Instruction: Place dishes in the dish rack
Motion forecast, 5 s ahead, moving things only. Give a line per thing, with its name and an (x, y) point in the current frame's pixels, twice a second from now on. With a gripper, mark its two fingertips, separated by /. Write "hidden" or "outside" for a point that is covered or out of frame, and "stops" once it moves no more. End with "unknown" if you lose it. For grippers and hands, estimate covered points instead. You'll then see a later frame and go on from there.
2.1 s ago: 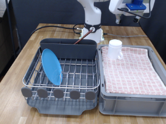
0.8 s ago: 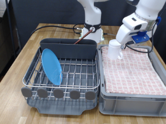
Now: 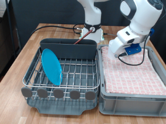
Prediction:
white mug: (115, 50) (115, 50) (115, 50) (116, 48) (117, 47) (117, 44) (116, 42) (115, 42) (113, 47) (105, 50) (104, 53)
gripper: (118, 56)/(129, 53) (115, 57)/(126, 54) (117, 56)/(123, 55) (120, 56)/(121, 55) (123, 51)/(124, 50) (125, 43)/(126, 43) (125, 41)/(126, 40) (121, 46)/(122, 46) (118, 54)/(119, 53) (110, 55)/(111, 55) (109, 60)/(111, 60)

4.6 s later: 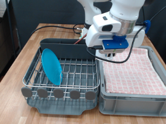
white mug: (103, 50) (104, 54) (104, 58) (98, 62) (99, 68) (98, 77) (94, 85) (92, 89) (91, 93) (90, 97) (90, 99)
gripper: (108, 55)/(110, 55) (110, 61)/(112, 61) (108, 63)/(110, 63) (100, 66)/(102, 66) (102, 73)/(104, 73) (101, 83)/(103, 83) (96, 90)/(98, 90) (91, 96)/(93, 96) (90, 100)/(92, 100) (90, 102)/(92, 101) (90, 106)/(92, 105)

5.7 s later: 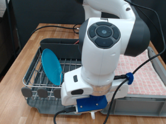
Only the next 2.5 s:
gripper: (82, 105)/(102, 102) (80, 95)/(104, 93) (86, 75)/(111, 74) (95, 67)/(118, 68) (101, 58)/(123, 60) (103, 47)/(124, 50)

